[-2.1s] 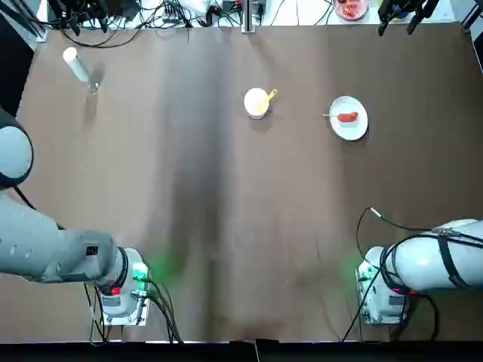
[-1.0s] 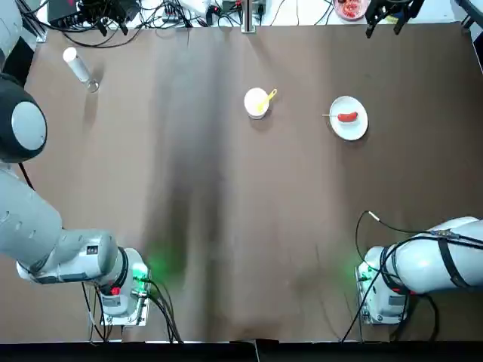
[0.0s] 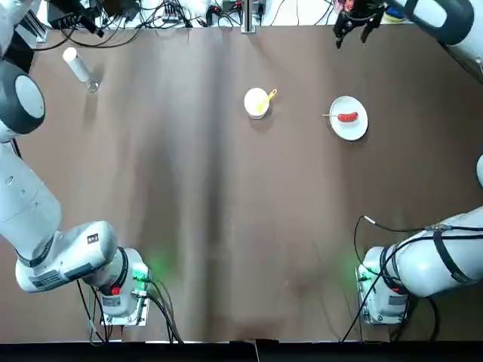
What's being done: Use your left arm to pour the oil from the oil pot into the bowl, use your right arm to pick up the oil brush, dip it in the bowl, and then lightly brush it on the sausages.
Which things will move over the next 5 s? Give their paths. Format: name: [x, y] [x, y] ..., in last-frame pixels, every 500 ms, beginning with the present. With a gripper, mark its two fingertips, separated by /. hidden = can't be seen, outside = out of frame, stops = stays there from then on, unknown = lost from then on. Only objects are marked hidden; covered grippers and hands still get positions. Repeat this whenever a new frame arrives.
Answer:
oil bottle with white cap: [81, 70] [81, 70] [81, 70] [81, 70] [81, 70] [81, 70] [81, 70] [82, 70] [82, 70] [80, 69] [84, 58]
left gripper: [97, 35]/[103, 35] [86, 39]/[86, 33] [75, 44]/[70, 31] [66, 49]/[56, 31] [73, 60]/[62, 44] [74, 64]/[63, 48] [75, 68]/[63, 50] [80, 72]/[65, 52] [85, 74]/[70, 56] [86, 72]/[74, 60] [89, 60]/[78, 50]
right gripper: [338, 48]/[363, 43] [322, 56]/[346, 54] [306, 65]/[328, 64] [291, 72]/[312, 74] [293, 67]/[312, 71] [292, 61]/[310, 70] [289, 60]/[305, 71] [286, 60]/[303, 72] stops

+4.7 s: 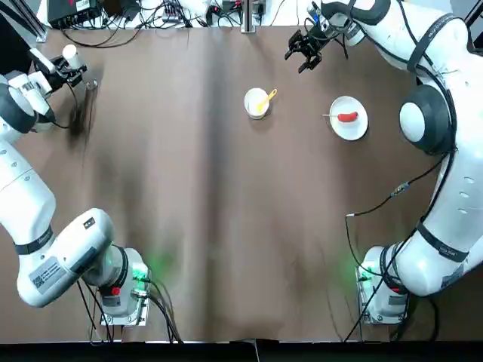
oil bottle with white cap: [80, 67] [87, 51] [107, 32] [141, 29] [179, 50] [205, 69] [216, 78] [228, 87] [232, 92] [232, 97] hidden
left gripper: [86, 69]/[75, 59] [92, 52]/[81, 42] [112, 34]/[100, 25] [148, 35]/[135, 25] [184, 58]/[173, 48] [209, 77]/[199, 66] [220, 86]/[211, 74] [231, 95]/[223, 82] [235, 100]/[228, 86] [237, 103]/[230, 89] [238, 105]/[231, 91]
right gripper: [285, 60]/[300, 72] [285, 61]/[299, 73] [285, 62]/[297, 74] [285, 62]/[297, 73] [285, 63]/[296, 74] [284, 66]/[294, 76] [281, 73]/[291, 81] [279, 79]/[288, 86] [276, 84]/[284, 90] [274, 88]/[280, 93] [273, 89]/[279, 92]

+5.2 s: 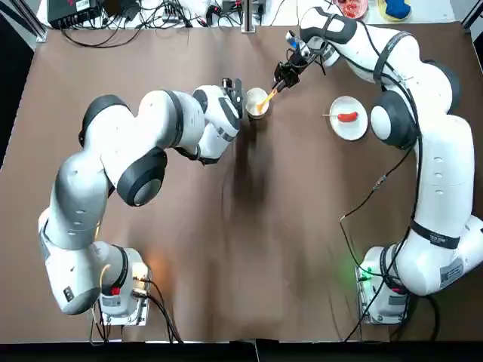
oil bottle with white cap: hidden hidden [234, 96] [225, 83] [217, 69] [201, 57] [185, 52] [169, 57] [145, 64] [134, 71] [132, 78]
left gripper: [238, 106]/[231, 92] [238, 104]/[231, 90] [238, 102]/[230, 88] [229, 89]/[220, 76] [220, 76]/[211, 64] [205, 66]/[196, 53] [189, 60]/[179, 48] [173, 64]/[163, 51] [149, 71]/[140, 56] [137, 77]/[130, 61] [135, 84]/[128, 69]

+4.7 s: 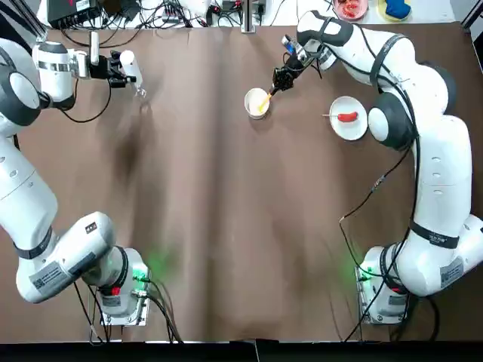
oil bottle with white cap: [133, 73] [132, 83] [127, 80] [120, 78] [113, 82] stops
yellow oil brush: [265, 103] [263, 103] [261, 90] [272, 78] [308, 74] [332, 84] [342, 93] [348, 100] [356, 99] [356, 97] [349, 97]
left gripper: [136, 79]/[128, 64] [135, 88]/[128, 73] [130, 86]/[123, 71] [123, 85]/[116, 70] [116, 89]/[109, 74] [118, 93]/[111, 77] [115, 94]/[108, 72] [98, 86]/[92, 61] [87, 61]/[83, 40] [107, 54]/[105, 38] [140, 61]/[141, 51]
right gripper: [269, 93]/[273, 96] [268, 92]/[272, 95] [267, 79]/[271, 82] [279, 66]/[282, 69] [314, 58]/[317, 61] [336, 69]/[340, 71] [345, 78]/[349, 80] [351, 83]/[355, 85] [359, 83]/[363, 84] [358, 82]/[363, 83] [350, 82]/[355, 83]

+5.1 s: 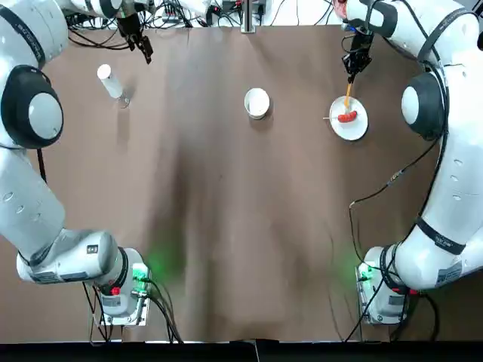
yellow oil brush: [347, 97] [341, 103] [340, 107] [351, 104] [356, 95] [339, 89] [307, 85] [275, 81] [267, 85] [265, 92] [265, 96]
left gripper: [149, 63]/[151, 54] [138, 54]/[123, 46] [131, 53]/[105, 45] [129, 57]/[104, 53] [130, 54]/[104, 48] [130, 48]/[104, 44] [130, 43]/[104, 39] [130, 37]/[103, 35] stops
right gripper: [348, 82]/[352, 83] [341, 88]/[346, 89] [341, 92]/[346, 93] [352, 88]/[356, 89] [357, 80]/[362, 81] [342, 74]/[346, 76] [313, 71]/[317, 73] [284, 68]/[288, 71] [275, 73]/[279, 76] [272, 81]/[276, 84] [272, 86]/[275, 89]

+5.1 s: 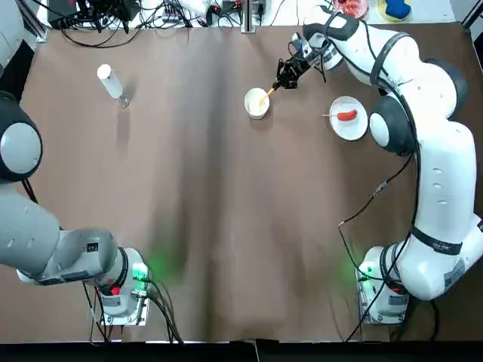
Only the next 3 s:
right gripper: [272, 87]/[275, 90] [270, 87]/[276, 93] [290, 75]/[297, 82] [311, 63]/[319, 70] [332, 52]/[344, 57] [352, 40]/[370, 43] [372, 29]/[395, 30]

